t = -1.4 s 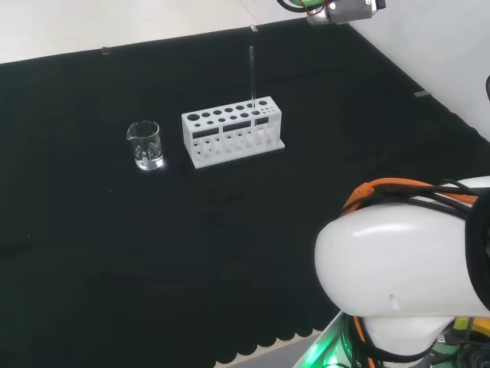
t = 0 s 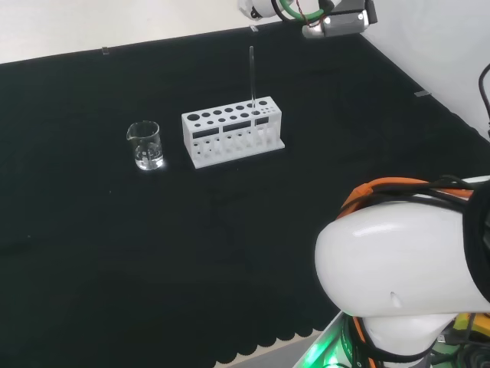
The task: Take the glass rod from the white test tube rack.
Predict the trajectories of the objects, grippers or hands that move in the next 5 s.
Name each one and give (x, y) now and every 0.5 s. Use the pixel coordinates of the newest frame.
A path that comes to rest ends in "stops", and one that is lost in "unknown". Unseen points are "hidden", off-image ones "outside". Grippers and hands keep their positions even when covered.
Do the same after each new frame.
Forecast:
robot's hand: outside outside outside outside outside outside (236, 6) (234, 20) (233, 30) (231, 43) (232, 48)

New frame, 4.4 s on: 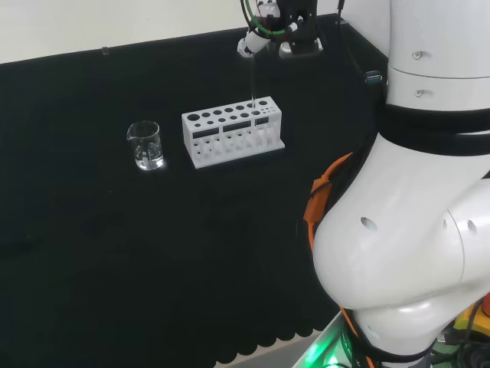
clear glass rod: (253, 94) (253, 94) (253, 94) (253, 94) (253, 94) (253, 94) (254, 93) (254, 85) (253, 72) (251, 44) (249, 34)
robot's hand: (232, 41) (232, 48) (232, 53) (234, 54) (235, 54) (234, 54) (236, 51) (244, 45) (241, 33) (245, 17) (245, 1)

